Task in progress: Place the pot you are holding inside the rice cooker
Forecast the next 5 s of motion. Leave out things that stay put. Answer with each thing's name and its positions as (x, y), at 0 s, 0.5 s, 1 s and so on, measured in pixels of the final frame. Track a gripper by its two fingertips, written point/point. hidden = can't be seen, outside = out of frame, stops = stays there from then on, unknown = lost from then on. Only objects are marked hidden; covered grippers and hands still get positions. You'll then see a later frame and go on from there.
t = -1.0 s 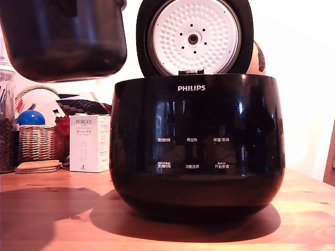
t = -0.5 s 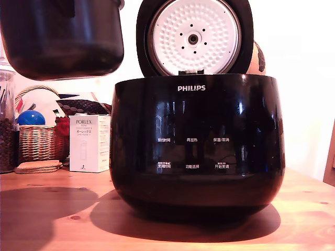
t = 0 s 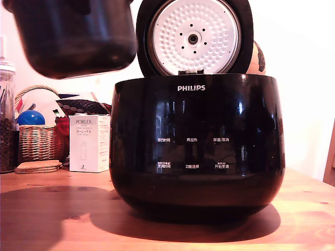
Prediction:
black inner pot: (71, 27) (118, 25) (155, 32) (196, 32) (192, 43) (187, 54) (189, 71) (191, 88) (194, 103) (194, 111) (194, 112)
gripper: (86, 14)/(88, 6) (106, 0)/(109, 0) outside outside outside (169, 49)/(173, 41) (170, 63)/(175, 56) (172, 78)/(177, 71) (171, 80)/(178, 74) (163, 67)/(168, 62) (162, 43)/(166, 41)

